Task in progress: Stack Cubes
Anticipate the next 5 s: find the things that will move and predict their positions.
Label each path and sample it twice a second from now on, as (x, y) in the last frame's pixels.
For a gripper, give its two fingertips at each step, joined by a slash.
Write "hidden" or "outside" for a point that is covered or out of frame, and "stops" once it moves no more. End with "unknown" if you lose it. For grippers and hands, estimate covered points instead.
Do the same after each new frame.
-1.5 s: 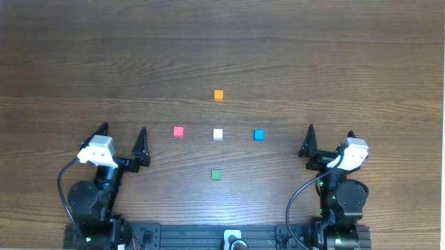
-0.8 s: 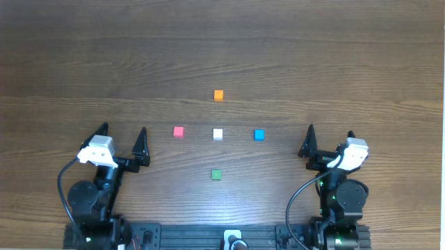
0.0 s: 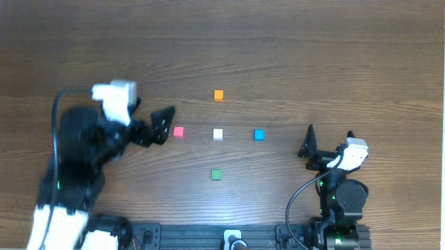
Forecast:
robot's left gripper: (142, 100)/(173, 107) (167, 123)/(198, 120) (167, 135)/(197, 132) (164, 132)/(190, 132) (167, 133)/(188, 134) (175, 133)/(187, 134) (177, 133)/(185, 134) (178, 135)/(184, 135) (204, 122)/(211, 121) (217, 130)/(224, 129) (216, 131)/(223, 131)

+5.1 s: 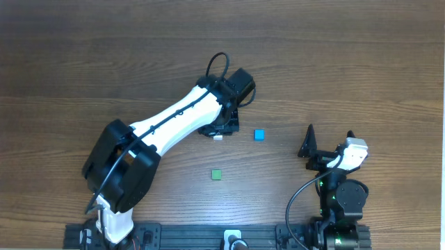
robot's left gripper: (216, 131)/(222, 131) (215, 133)/(221, 132) (215, 132)/(221, 132) (215, 132)/(221, 132) (215, 133)/(221, 133) (212, 133)/(224, 132) (208, 133)/(228, 132) (208, 101)/(235, 96) (208, 93)/(232, 90) (211, 95)/(233, 95) (212, 96)/(232, 97)

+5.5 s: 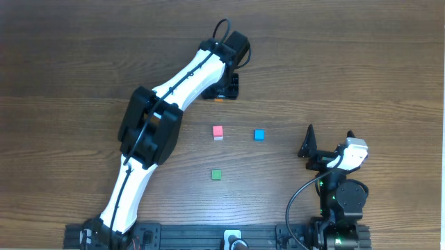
robot's left gripper: (214, 97)/(228, 98) (215, 97)/(223, 97) (216, 98)/(222, 97) (216, 95)/(222, 95) (221, 128)/(229, 127) (215, 130)/(222, 129) stops

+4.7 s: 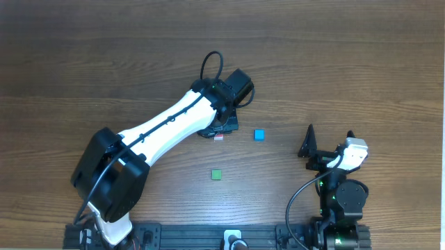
robot's left gripper: (215, 129)/(221, 128) (214, 130)/(221, 129) (211, 131)/(224, 129) (206, 126)/(236, 122) (165, 86)/(194, 72) (97, 50)/(134, 35) (41, 108)/(80, 94) (90, 119)/(125, 119) (112, 122)/(149, 131) stops

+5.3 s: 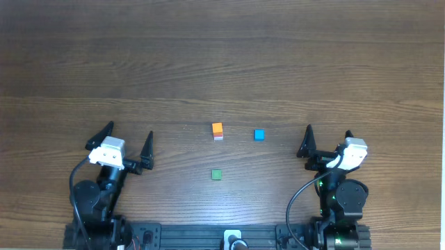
robot's right gripper: (310, 127)/(345, 132) (311, 127)/(347, 131) (304, 129)/(340, 133) (257, 115)/(292, 114) (218, 142)/(253, 138) (209, 152)/(243, 150) (199, 159)/(233, 156) (199, 162)/(232, 160) (194, 162)/(227, 162) (197, 166)/(229, 166) (199, 169)/(230, 169)

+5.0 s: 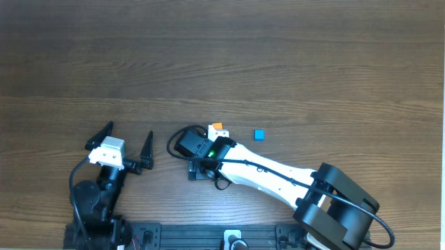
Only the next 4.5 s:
robot's right gripper: (199, 169)/(230, 169) (198, 170)/(230, 170) (199, 171)/(231, 172) (201, 173)/(232, 174) (201, 173)/(230, 174) (203, 174)/(227, 175) (205, 174)/(226, 175) (207, 175)/(225, 175) stops

